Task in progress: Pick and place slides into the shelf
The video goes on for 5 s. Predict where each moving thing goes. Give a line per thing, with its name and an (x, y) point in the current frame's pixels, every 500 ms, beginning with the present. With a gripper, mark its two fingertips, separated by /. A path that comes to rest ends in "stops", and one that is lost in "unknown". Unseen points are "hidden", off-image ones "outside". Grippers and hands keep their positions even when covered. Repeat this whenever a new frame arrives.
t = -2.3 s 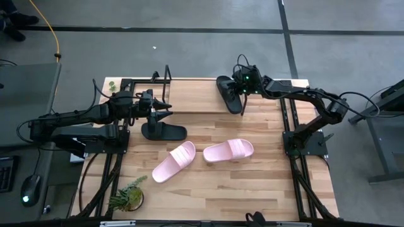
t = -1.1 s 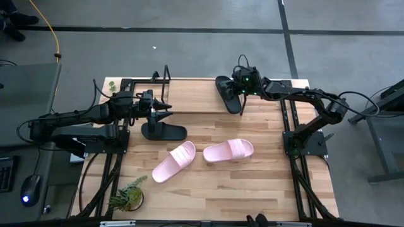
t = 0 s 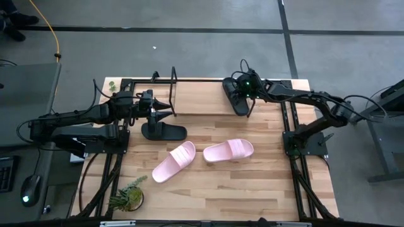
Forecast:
black slide sandal: (235, 96) (233, 95) (232, 97) (232, 100) (230, 100) (228, 100) (227, 100) (227, 100) (229, 99) (232, 98) (234, 98)
wooden shelf with black metal frame: (211, 96) (208, 95) (208, 99) (208, 103) (206, 103) (204, 103) (203, 103) (203, 103) (205, 102) (208, 102) (211, 102)
robot's left gripper: (172, 107)/(172, 113) (172, 107)/(172, 113) (172, 107)/(172, 113) (172, 107)/(172, 113) (172, 107)/(172, 113) (172, 107)/(172, 113) (171, 107)/(172, 112) (171, 107)/(172, 112) (171, 107)/(172, 112) (171, 107)/(172, 112) (171, 117)/(171, 123)
robot's right gripper: (230, 96)/(234, 92) (226, 93)/(231, 89) (228, 95)/(232, 91) (227, 97)/(230, 93) (224, 96)/(226, 92) (224, 93)/(225, 89) (221, 99)/(222, 94) (220, 103)/(221, 99) (224, 99)/(227, 95) (216, 108)/(217, 102) (212, 118)/(213, 112)

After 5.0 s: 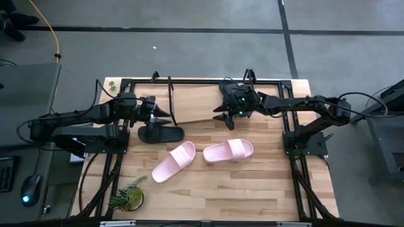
robot's left gripper: (171, 117)/(171, 123) (167, 126)/(167, 131) (164, 126)/(165, 130) (159, 129)/(161, 132) (151, 130)/(154, 133) (152, 130)/(155, 133) (149, 132)/(152, 135) (145, 132)/(149, 134) (148, 134)/(151, 136) (143, 137)/(147, 139) (146, 137)/(150, 139)

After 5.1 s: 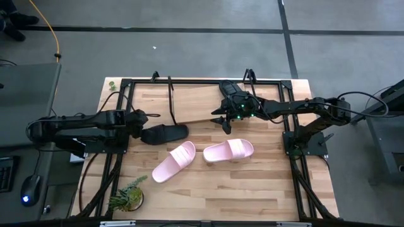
black slide sandal: (164, 134) (165, 134) (167, 134) (169, 133) (175, 134) (182, 135) (185, 135) stops
robot's left gripper: (147, 136)/(150, 138) (152, 134)/(155, 135) (151, 134)/(155, 136) (157, 132)/(160, 134) (163, 131)/(166, 133) (171, 135)/(172, 136) (175, 136)/(175, 136) stops
robot's right gripper: (210, 120)/(211, 114) (210, 120)/(211, 114) (210, 120)/(211, 114) (210, 120)/(211, 114) (210, 120)/(211, 114) (210, 120)/(211, 114) (210, 120)/(211, 114) (210, 122)/(211, 116) (208, 128)/(208, 120) (202, 127)/(202, 120) (196, 130)/(195, 123)

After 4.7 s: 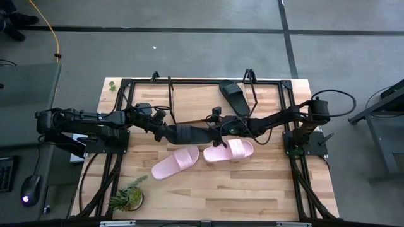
black slide sandal: (188, 135) (188, 135) (188, 135) (189, 135) (191, 137) (192, 138) (192, 136) (195, 130) (199, 124) (203, 116) (208, 107)
robot's left gripper: (176, 134)/(176, 134) (176, 134)/(176, 134) (177, 135)/(177, 135) (177, 135)/(177, 135) (177, 135)/(177, 135) (177, 135)/(177, 135) (177, 135)/(177, 135) (177, 135)/(177, 135) (178, 131)/(178, 131) (180, 125)/(180, 125) (181, 123)/(181, 123)
robot's right gripper: (200, 128)/(200, 121) (192, 133)/(192, 126) (190, 133)/(189, 126) (191, 130)/(190, 123) (190, 135)/(189, 128) (189, 141)/(188, 134) (189, 133)/(189, 133) (194, 123)/(194, 123) (199, 118)/(199, 118) (204, 109)/(204, 109) (211, 97)/(211, 97)

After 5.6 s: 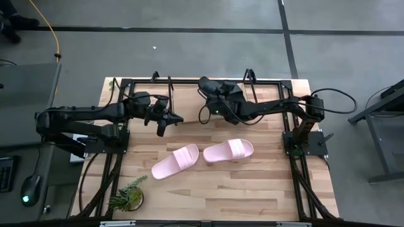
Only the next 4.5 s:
robot's right gripper: (216, 88)/(216, 88) (216, 90)/(216, 90) (220, 90)/(220, 90) (222, 91)/(222, 91) (219, 95)/(220, 92) (219, 98)/(222, 92) (204, 111)/(206, 103) (201, 105)/(201, 97) (200, 106)/(200, 98) (205, 102)/(206, 94)

